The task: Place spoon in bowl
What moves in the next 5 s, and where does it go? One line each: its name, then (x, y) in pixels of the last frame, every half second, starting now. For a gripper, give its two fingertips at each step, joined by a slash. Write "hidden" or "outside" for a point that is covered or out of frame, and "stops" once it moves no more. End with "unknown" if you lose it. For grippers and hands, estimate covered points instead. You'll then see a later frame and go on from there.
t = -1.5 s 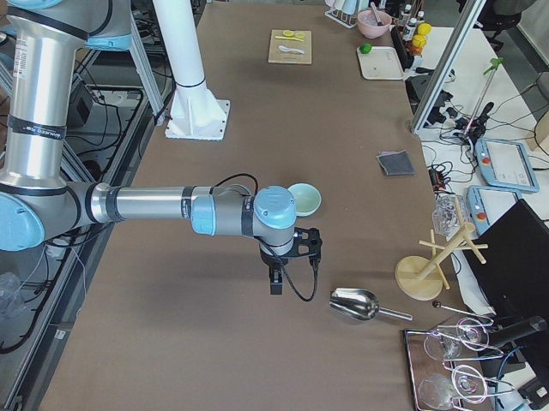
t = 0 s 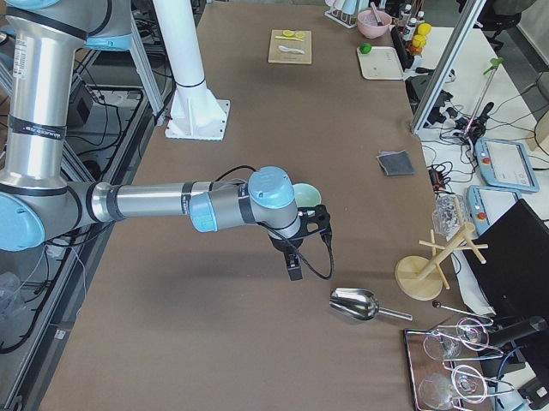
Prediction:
light green bowl: (303, 199) (303, 199) (303, 199) (303, 199) (303, 199) (303, 199) (303, 199) (305, 191) (305, 165) (298, 124) (289, 115)
left gripper: (297, 280)/(295, 274) (302, 265)/(300, 259) (307, 249)/(306, 243) (310, 235)/(308, 228) (305, 224)/(303, 215) (300, 216)/(300, 206) (297, 215)/(298, 207) (297, 207)/(298, 201) (297, 180)/(299, 175) (288, 135)/(291, 132) (281, 125)/(284, 121)

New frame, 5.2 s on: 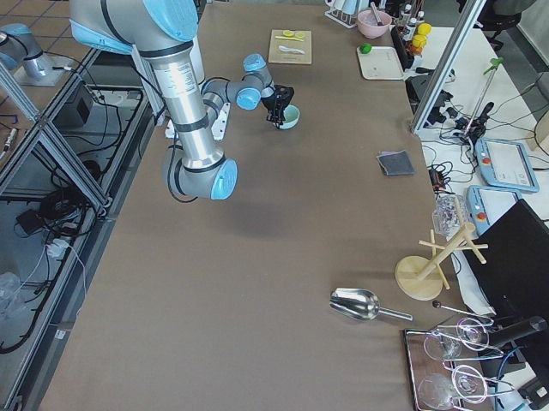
white spoon: (290, 50) (290, 50) (290, 50) (290, 50) (290, 50) (290, 50) (291, 51) (294, 54) (297, 58) (295, 69) (288, 87)
left gripper: (278, 127)/(281, 122) (297, 129)/(298, 125) (317, 132)/(316, 128) (325, 141)/(322, 137) (323, 155)/(320, 150) (322, 161)/(319, 155) (321, 163)/(319, 158) (320, 166)/(318, 161) (320, 170)/(317, 164) (317, 182)/(315, 177) (313, 204)/(311, 199)
right gripper: outside outside (321, 22)/(321, 18) (314, 30)/(314, 25) (301, 44)/(301, 39) (293, 51)/(293, 47) (293, 54)/(293, 50) (296, 57)/(296, 54) (300, 60)/(299, 57) (297, 70)/(297, 66) (290, 85)/(289, 81)

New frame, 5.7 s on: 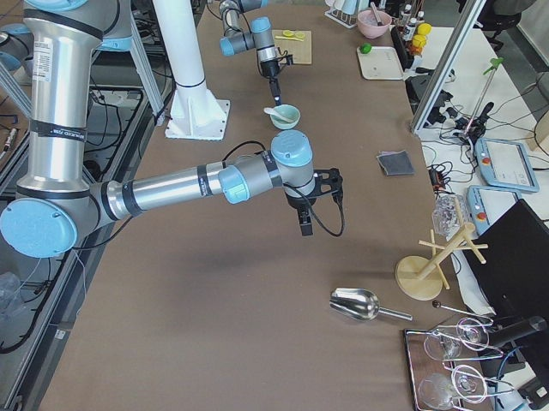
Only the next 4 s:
left gripper: (307, 235)/(306, 230) (302, 243)/(302, 237) (295, 256)/(294, 250) (287, 269)/(286, 264) (279, 283)/(279, 278) stops
right gripper: (279, 107)/(279, 103) (291, 98)/(291, 93) (298, 71)/(298, 67) (305, 43)/(305, 39) (312, 15)/(312, 11) outside outside outside outside

